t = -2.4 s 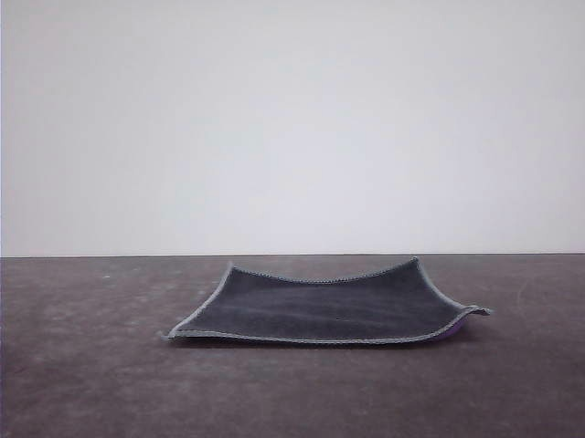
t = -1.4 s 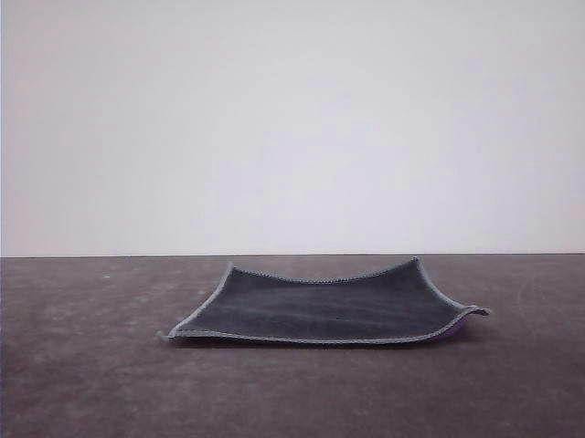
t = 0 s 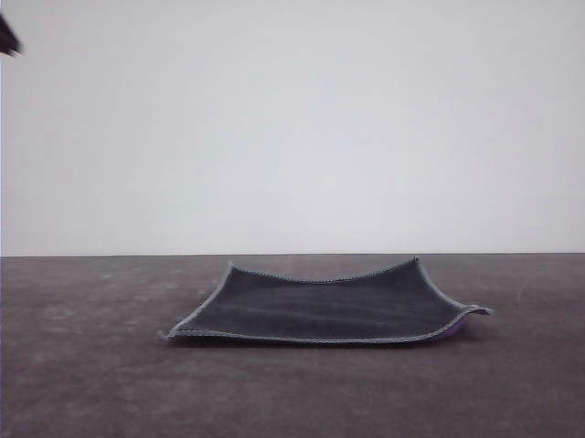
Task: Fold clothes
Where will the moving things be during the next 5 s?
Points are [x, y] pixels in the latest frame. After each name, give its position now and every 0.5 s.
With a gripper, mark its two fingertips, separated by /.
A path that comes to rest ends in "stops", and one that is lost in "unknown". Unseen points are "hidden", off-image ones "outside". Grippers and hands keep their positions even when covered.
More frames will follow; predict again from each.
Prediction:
robot's left gripper: [13, 46]/[14, 45] [96, 170]/[97, 170] [99, 197]/[111, 191] [107, 188]/[132, 173] [189, 219]/[209, 202] [219, 284]/[238, 267] [237, 285]/[256, 269] [246, 279]/[248, 277] [249, 278]/[249, 278] [231, 275]/[232, 275] [228, 284]/[228, 284]
robot's right gripper: outside [533, 166]/[533, 166] [515, 164]/[546, 175] [506, 161]/[548, 177] [441, 202]/[474, 225] [407, 242]/[434, 266] [381, 261]/[406, 283] [405, 274]/[407, 276] [407, 272]/[407, 272] [423, 259]/[423, 259] [434, 249]/[434, 249]

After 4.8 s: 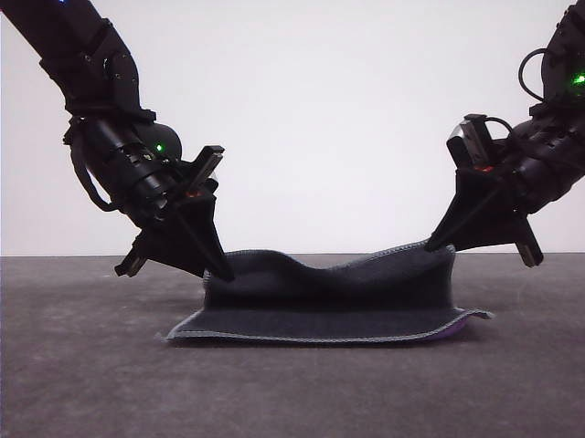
purple and gray cloth: [327, 298] [329, 297] [332, 305] [336, 317] [336, 317] [336, 317] [336, 317] [336, 317] [336, 316] [307, 310] [276, 300]
robot's left gripper: [230, 281]/[231, 281] [217, 287]/[218, 285] [205, 296]/[227, 269] [206, 284]/[228, 253] [131, 189]/[155, 173] [37, 124]/[68, 110] [2, 142]/[34, 128] [6, 141]/[38, 127] [8, 141]/[40, 126] stops
robot's right gripper: [427, 249]/[427, 249] [440, 249]/[440, 249] [439, 235]/[452, 258] [445, 218]/[469, 263] [521, 70]/[549, 105] [568, 61]/outside [503, 267]/[541, 306] [443, 280]/[467, 314] [439, 297]/[439, 297] [351, 249]/[351, 250] [250, 241]/[250, 241]

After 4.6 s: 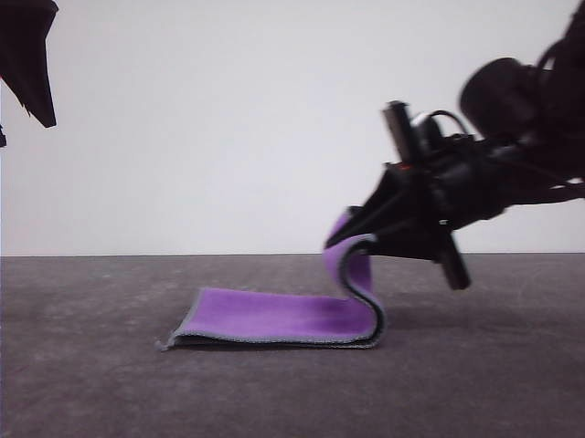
purple and gray cloth: [300, 308] [271, 297] [262, 305] stops
robot's left gripper: [11, 140]/[43, 125] [12, 139]/[45, 125] [15, 138]/[47, 124] [20, 136]/[52, 123] [2, 136]/[35, 124] [11, 132]/[15, 130] [12, 132]/[14, 131] outside outside outside outside
robot's right gripper: [327, 245]/[327, 245] [237, 247]/[237, 247] [210, 228]/[227, 261] [264, 210]/[281, 241] [518, 167]/[547, 176] outside stops

